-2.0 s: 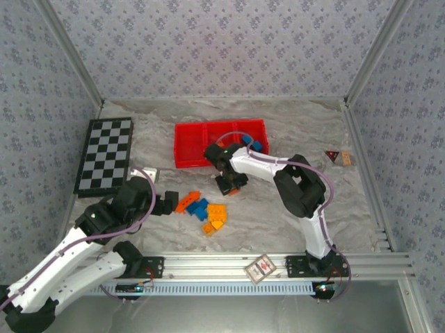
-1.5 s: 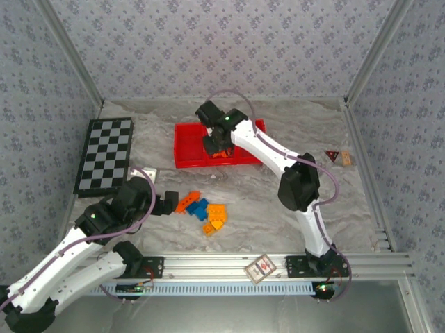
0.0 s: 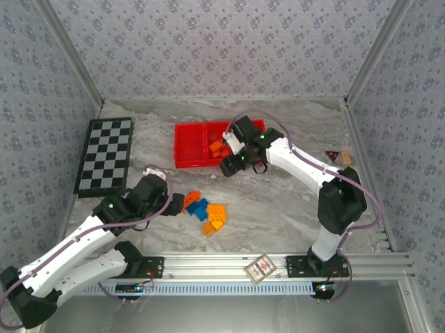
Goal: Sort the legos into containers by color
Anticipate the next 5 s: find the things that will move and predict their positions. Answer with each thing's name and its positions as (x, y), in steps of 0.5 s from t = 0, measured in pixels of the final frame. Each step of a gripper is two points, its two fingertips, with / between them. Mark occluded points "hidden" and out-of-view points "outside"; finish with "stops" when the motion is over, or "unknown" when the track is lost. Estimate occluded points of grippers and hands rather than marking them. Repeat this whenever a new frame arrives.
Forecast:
small yellow lego brick: (209, 230) (209, 230) (209, 230) (209, 230) (209, 230) (209, 230) (208, 230) hidden hidden hidden (195, 149)
robot's left gripper: (151, 193)/(177, 197) (136, 199)/(163, 197) (126, 204)/(152, 200) (122, 205)/(147, 201) (122, 205)/(147, 201) (122, 206)/(147, 202) (120, 206)/(145, 202) (120, 206)/(145, 202) (120, 205)/(145, 201) (122, 204)/(146, 200) (136, 201)/(161, 200)
robot's right gripper: (226, 171)/(240, 163) (211, 215)/(227, 206) (192, 236)/(209, 225) (199, 234)/(215, 223) (201, 235)/(216, 224) (197, 234)/(209, 224) (199, 235)/(208, 227) (200, 219)/(207, 214) (197, 198)/(204, 194) (189, 143)/(195, 139) (187, 143)/(196, 137)

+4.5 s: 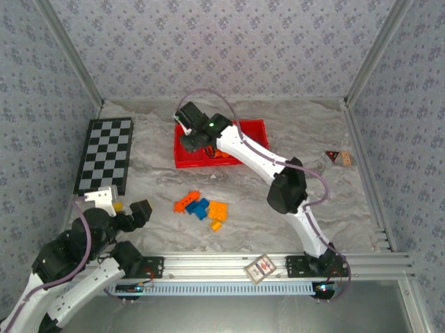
long yellow lego brick: (217, 215) (217, 215) (217, 215) (217, 215) (217, 215) (217, 215) hidden hidden hidden hidden (209, 212)
robot's left gripper: (122, 204)/(146, 200) (136, 201)/(161, 201) (139, 201)/(164, 200) (141, 200)/(167, 200) (141, 200)/(166, 200) stops
robot's right gripper: (189, 143)/(195, 139) (187, 143)/(197, 136) (194, 150)/(211, 142) (207, 194)/(229, 182) (212, 215)/(230, 204) (210, 228)/(229, 218) (203, 238)/(220, 228) (200, 234)/(216, 223) (206, 232)/(214, 226) (205, 222)/(212, 217) (190, 158)/(197, 155)

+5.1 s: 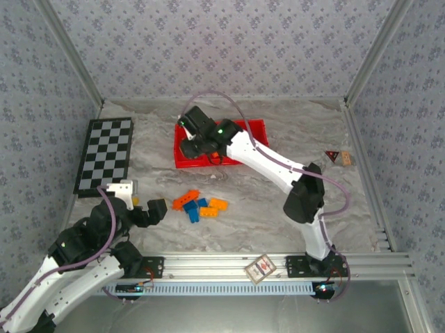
long yellow lego brick: (218, 204) (218, 204) (218, 204) (218, 204) (218, 204) (218, 204) (218, 204) (217, 203) (216, 200) (216, 198) (210, 187)
robot's right gripper: (188, 149)/(195, 146) (186, 143)/(192, 140) (183, 145)/(194, 140) (189, 149)/(202, 141) (223, 184)/(234, 168) (228, 210)/(233, 189) (227, 215)/(232, 195) (223, 211)/(227, 192) (219, 205)/(223, 191) (219, 204)/(220, 197) (217, 197)/(219, 191)

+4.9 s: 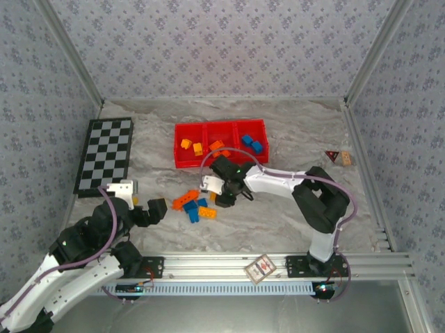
long yellow lego brick: (216, 197) (186, 145) (186, 139) (186, 145) (186, 153) stops
long yellow lego brick: (207, 212) (207, 212) (207, 212) (207, 212) (207, 212) (207, 212) hidden hidden (208, 198) stops
robot's right gripper: (220, 202)/(221, 196) (188, 151)/(192, 147) (185, 143)/(190, 141) (182, 130)/(191, 129) (192, 156)/(203, 152) (208, 215)/(216, 200) (209, 236)/(216, 219) (208, 229)/(215, 212) (208, 215)/(215, 199) (210, 198)/(225, 187) (206, 199)/(224, 192)

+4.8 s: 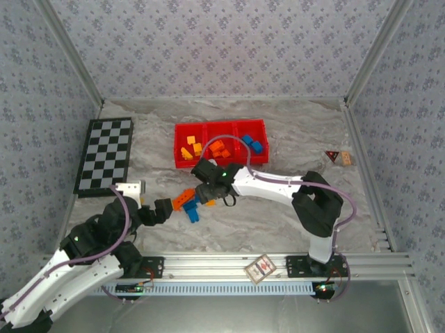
long yellow lego brick: (209, 199) hidden hidden hidden hidden hidden hidden (185, 148) stops
robot's left gripper: (143, 200)/(168, 200) (143, 200)/(168, 200) (142, 200)/(167, 201) (144, 201)/(169, 202) (144, 201)/(170, 202) (144, 200)/(169, 201) (145, 204)/(170, 201) (146, 211)/(171, 203) (171, 214)/(195, 206) (184, 217)/(202, 211) (186, 217)/(198, 213)
robot's right gripper: (205, 194)/(223, 186) (206, 203)/(222, 195) (204, 206)/(219, 198) (206, 203)/(216, 198) (219, 197)/(225, 192) (205, 158)/(212, 154) (182, 150)/(190, 145) (181, 145)/(196, 139) (237, 149)/(260, 144) (270, 158)/(295, 153) (270, 159)/(295, 154)

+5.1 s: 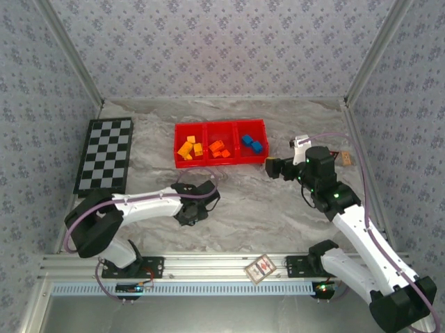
robot's left gripper: (187, 218)/(198, 214) (197, 206)/(203, 205) (239, 135)/(246, 135) (247, 136)/(253, 136) (248, 130)/(262, 131) (239, 119)/(260, 127) (187, 192)/(205, 194) (199, 191)/(215, 187) (198, 196)/(213, 189) (196, 197)/(210, 190) (194, 198)/(209, 191)
robot's right gripper: (270, 159)/(295, 154) (279, 161)/(306, 158) (290, 163)/(317, 164) (293, 167)/(320, 170) (293, 168)/(320, 171) (292, 167)/(318, 171) (286, 167)/(311, 171) (285, 168)/(308, 173) stops

